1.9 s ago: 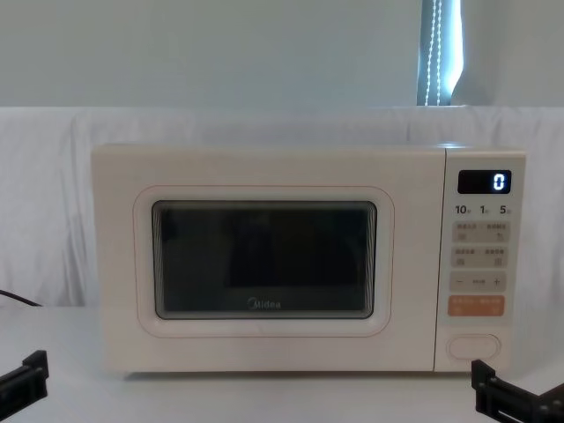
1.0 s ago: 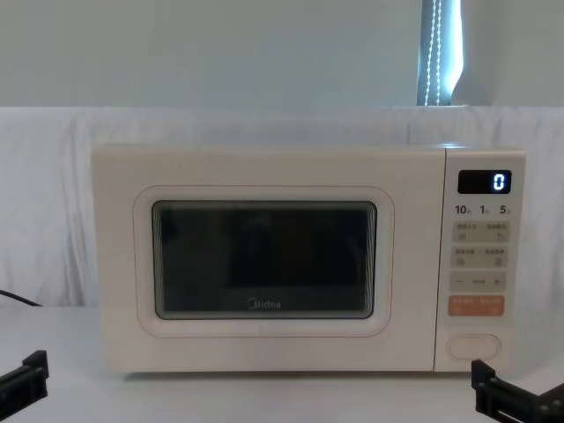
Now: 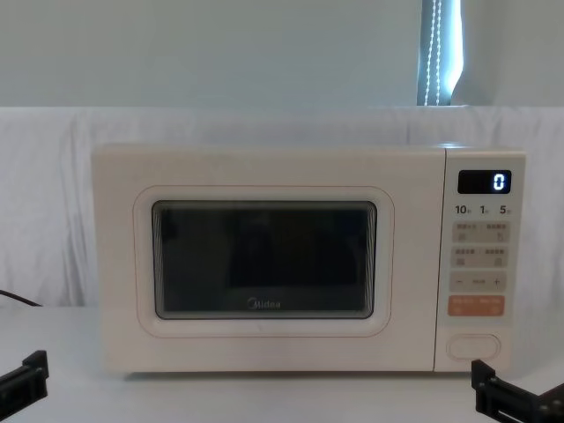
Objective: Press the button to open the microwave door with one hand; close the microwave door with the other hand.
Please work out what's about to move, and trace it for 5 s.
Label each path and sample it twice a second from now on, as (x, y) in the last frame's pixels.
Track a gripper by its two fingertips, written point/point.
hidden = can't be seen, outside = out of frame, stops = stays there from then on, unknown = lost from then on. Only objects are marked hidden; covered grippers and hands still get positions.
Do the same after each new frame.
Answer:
right gripper: (478, 373)/(562, 352) (485, 370)/(559, 354) (494, 368)/(554, 356) (505, 367)/(548, 359) (516, 366)/(542, 362) (525, 365)/(536, 363) (522, 359)/(533, 357) (520, 352)/(530, 352) (505, 346)/(515, 345) (496, 352)/(505, 351) (480, 351)/(489, 350)

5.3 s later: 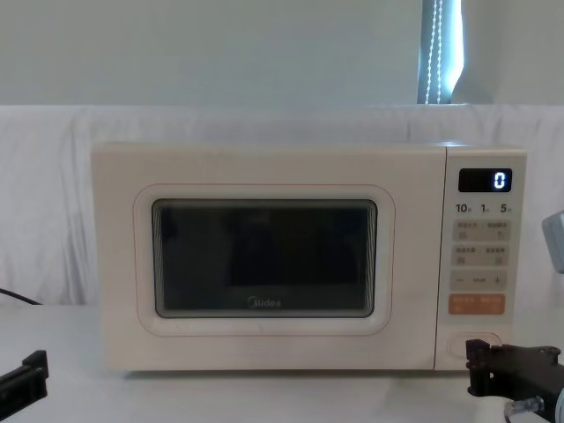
right gripper: (471, 350)/(479, 349) (469, 349)/(478, 348) (472, 350)/(481, 349) (475, 350)/(484, 349) (478, 351)/(486, 350) (485, 351)/(493, 350) (485, 350)/(493, 349) (481, 346)/(489, 345) (476, 342)/(484, 341) (472, 341)/(480, 340) (468, 341)/(477, 340)

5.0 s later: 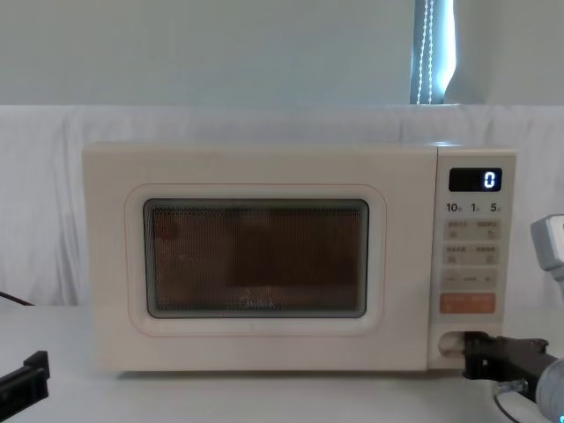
cream microwave door: (261, 257) (231, 277) (191, 289) (158, 289) stops
right gripper: (468, 341)/(477, 340) (466, 342)/(475, 341) (469, 344)/(478, 343) (476, 349)/(484, 348) (480, 357)/(489, 355) (485, 364)/(495, 362) (491, 368)/(500, 367) stops

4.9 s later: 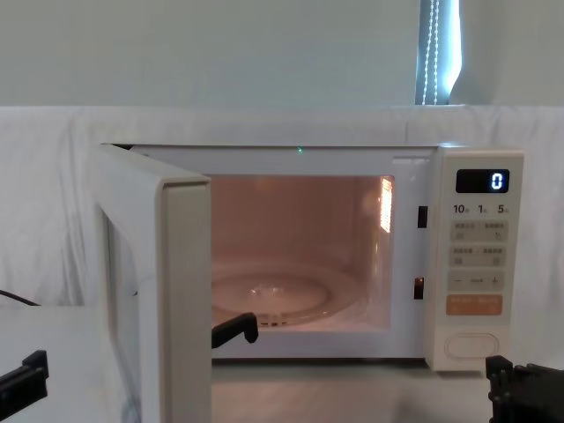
cream microwave door: (159, 289) (159, 289) (159, 289) (159, 289) (159, 289) (159, 289) (167, 289) (207, 288) (249, 285) (271, 278) (276, 270)
left gripper: (0, 367)/(41, 362) (0, 366)/(38, 361) (0, 364)/(22, 361) outside (0, 360)/(0, 359) (17, 305)/(29, 304) (69, 242)/(79, 241) (137, 208)/(147, 207) (204, 201)/(213, 200) (245, 191)/(255, 190) (262, 179)/(270, 178)

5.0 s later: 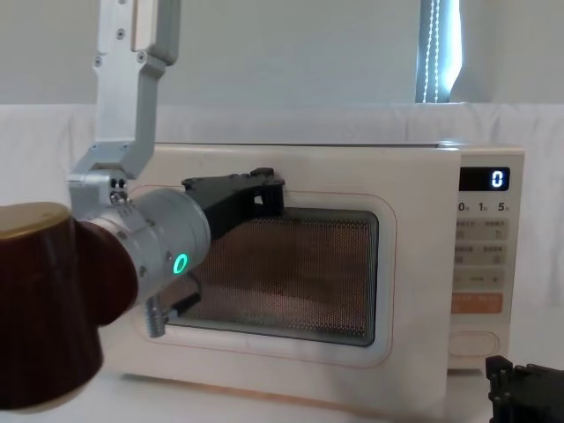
cream microwave door: (276, 270) (275, 265) (272, 260) (271, 259) stops
left gripper: (262, 179)/(270, 178) (272, 176)/(280, 175) (274, 180)/(282, 179) (276, 183)/(283, 183) (278, 184)/(285, 183) (279, 181)/(286, 180) (266, 190)/(274, 189) (218, 223)/(227, 222) (137, 283)/(148, 282) (86, 327)/(98, 326) (72, 337)/(85, 336)

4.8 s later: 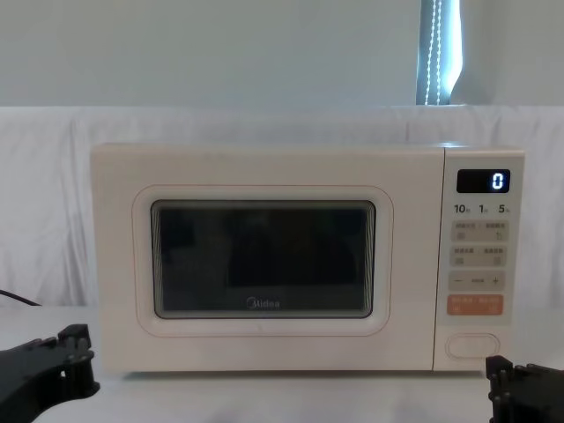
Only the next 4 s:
left gripper: (71, 337)/(84, 336) (74, 337)/(86, 336) (75, 336)/(88, 335) (76, 336)/(88, 335) (76, 336)/(88, 335) (74, 335)/(91, 334) (68, 334)/(104, 332) (56, 333)/(119, 330) (44, 334)/(130, 330)
right gripper: (490, 368)/(500, 367) (490, 368)/(500, 367) (490, 368)/(500, 367) (489, 368)/(500, 366) (481, 368)/(502, 363) (465, 371)/(515, 358) (457, 373)/(523, 357) (452, 375)/(528, 356) (452, 375)/(528, 356)

